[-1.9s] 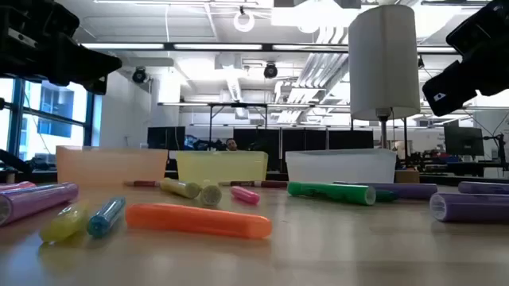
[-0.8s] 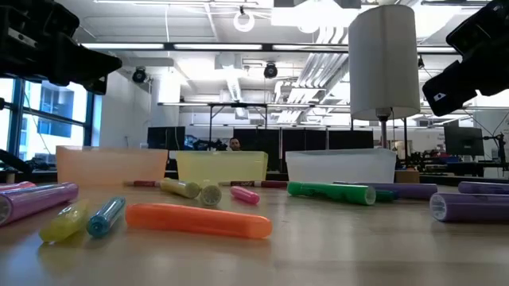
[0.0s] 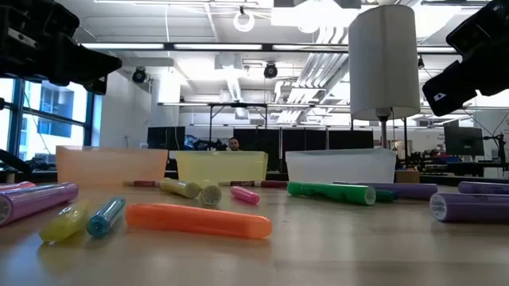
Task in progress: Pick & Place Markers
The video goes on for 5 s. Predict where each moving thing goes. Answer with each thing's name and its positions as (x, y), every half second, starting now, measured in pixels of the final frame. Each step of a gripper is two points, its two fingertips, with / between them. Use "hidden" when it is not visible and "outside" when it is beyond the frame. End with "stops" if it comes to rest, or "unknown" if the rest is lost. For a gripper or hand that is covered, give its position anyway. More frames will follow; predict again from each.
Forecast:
robot's right gripper: (430, 86)/(430, 86) (430, 86)/(430, 86) (430, 86)/(430, 86) (430, 86)/(430, 86) (430, 86)/(430, 86) (424, 71)/(424, 71) (386, 63)/(386, 63) (440, 113)/(440, 113) (495, 167)/(495, 167) (501, 192)/outside outside

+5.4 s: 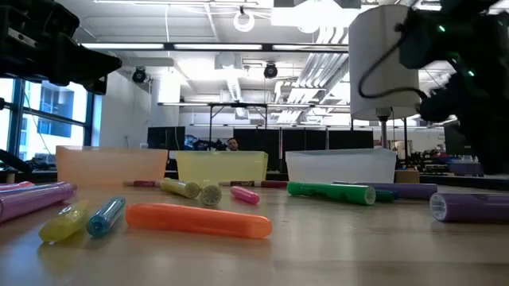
purple marker: (488, 169) (398, 142) hidden hidden hidden hidden hidden hidden hidden hidden hidden
robot's left gripper: (118, 68)/(118, 68) (118, 68)/(118, 68) (118, 68)/(118, 68) (118, 68)/(118, 68) (118, 68)/(118, 68) (118, 68)/(118, 67) (143, 51)/(143, 51) (105, 101)/(105, 101) outside outside outside
robot's right gripper: (493, 174)/(499, 173) (368, 98)/(372, 99) (343, 157)/(345, 156) (341, 158)/(344, 156) (341, 81)/(342, 81) (361, 38)/(361, 38) (384, 117)/(384, 117) (392, 101)/(392, 101) (393, 66)/(393, 66) (401, 71)/(401, 71) (397, 73)/(397, 73)

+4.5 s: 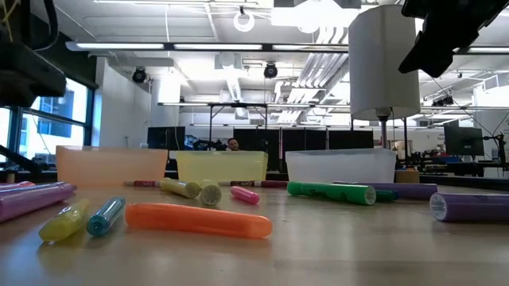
red pen: hidden hidden hidden hidden hidden hidden hidden (128, 74) (139, 121) (121, 149) hidden
robot's left gripper: outside outside outside outside outside outside outside (148, 79)/(147, 78) (137, 132)/(136, 131) (120, 149)/(120, 148) (145, 131)/(149, 129)
robot's right gripper: (401, 71)/(401, 71) (397, 73)/(397, 73) (394, 73)/(394, 73) (392, 74)/(392, 74) (392, 74)/(392, 74) (392, 74)/(392, 74) (392, 74)/(392, 74) (385, 64)/(385, 64) (378, 60)/(378, 60) (373, 60)/(373, 60) (373, 60)/(373, 60)

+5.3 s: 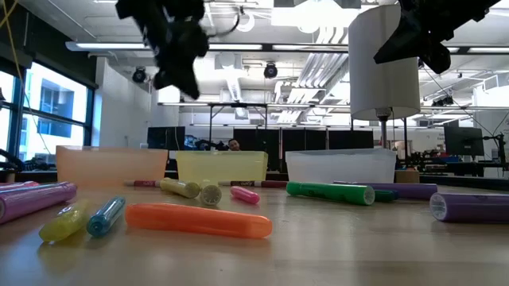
slim purple highlighter: hidden hidden hidden hidden hidden hidden hidden hidden (389, 81) (249, 72) (228, 143)
robot's left gripper: (199, 95)/(200, 93) (228, 84)/(228, 84) (195, 109)/(195, 109) (136, 63)/(136, 63) (131, 59)/(131, 59) (132, 61)/(132, 61) (137, 62)/(137, 62) (142, 63)/(142, 63) (135, 64)/(135, 64) (135, 66)/(135, 66) (142, 70)/(142, 70)
robot's right gripper: (374, 61)/(374, 61) (374, 62)/(374, 62) (380, 71)/(380, 71) (447, 111)/(447, 111) outside outside outside outside (369, 65)/(371, 68) (228, 77)/(230, 77) (229, 149)/(231, 149)

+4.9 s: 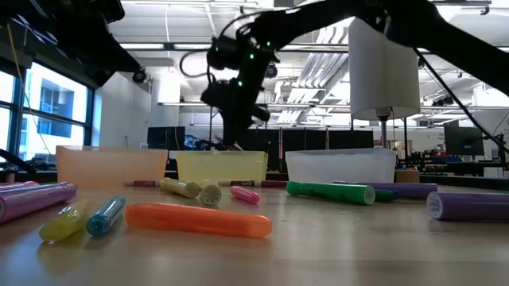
black and grey pen: hidden hidden hidden hidden hidden hidden hidden hidden (8, 198) (86, 108) (132, 94)
orange highlighter: (199, 221) (199, 221) (199, 221) (199, 221) (199, 221) (199, 221) (199, 221) (198, 223) (196, 226) (175, 226) (171, 226)
yellow highlighter: (66, 222) (66, 222) (66, 222) (66, 222) (66, 222) (66, 222) (66, 222) (85, 220) (103, 218) (123, 218) (127, 218)
blue highlighter: (107, 216) (107, 216) (107, 216) (107, 216) (107, 216) (107, 216) (107, 216) (126, 215) (145, 214) (160, 213) (163, 213)
lilac glitter marker: (31, 201) (31, 201) (31, 201) (31, 201) (31, 201) (31, 201) (31, 201) (78, 199) (126, 197) (138, 198) (140, 198)
pink glitter marker: hidden hidden hidden hidden hidden hidden hidden hidden (78, 199) (41, 200) (63, 200)
robot's left gripper: (139, 67)/(139, 67) (145, 71)/(145, 71) (141, 75)/(140, 64) (141, 71)/(138, 59) (93, 111)/(78, 104) (29, 153)/outside (5, 182)/outside outside outside (75, 109)/(71, 108) (138, 92)/(138, 92)
robot's right gripper: (226, 145)/(228, 145) (230, 149)/(234, 150) (233, 117)/(234, 117) (251, 80)/(251, 80) (337, 81)/(337, 81) (442, 90)/(442, 90) (443, 91)/(443, 91) (443, 90)/(443, 90) (443, 90)/(443, 90) (421, 88)/(421, 88) (401, 81)/(401, 81)

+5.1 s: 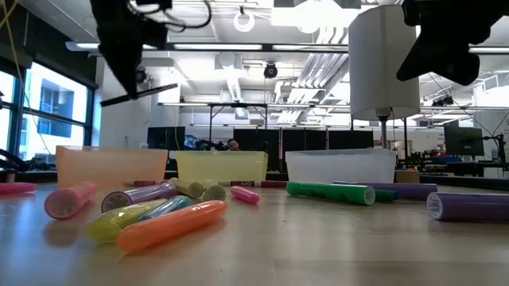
purple marker: (391, 191) (391, 191) (391, 191) (391, 191) (391, 191) (391, 191) (388, 189) (382, 185) (377, 182) (330, 101) (346, 146)
pink glitter marker: (71, 199) (46, 200) (57, 200) (51, 200) (56, 200) (54, 200) (47, 200) (54, 200) (60, 199) (53, 199) (56, 199)
robot's left gripper: (133, 99)/(133, 98) (109, 145)/(109, 144) (122, 144)/(123, 142) (178, 102)/(178, 101) (215, 83)/(215, 83) (165, 95)/(165, 95) (138, 54)/(138, 54) (127, 42)/(127, 42) (124, 47)/(124, 47) stops
robot's right gripper: (398, 78)/(398, 78) (391, 70)/(391, 70) (391, 71)/(391, 71) (391, 71)/(391, 71) (389, 70)/(389, 70) (387, 87)/(387, 87) (413, 165)/(413, 164) (437, 211)/(434, 207) (420, 201)/(420, 199) (353, 112)/(356, 113) (367, 150)/(370, 150)

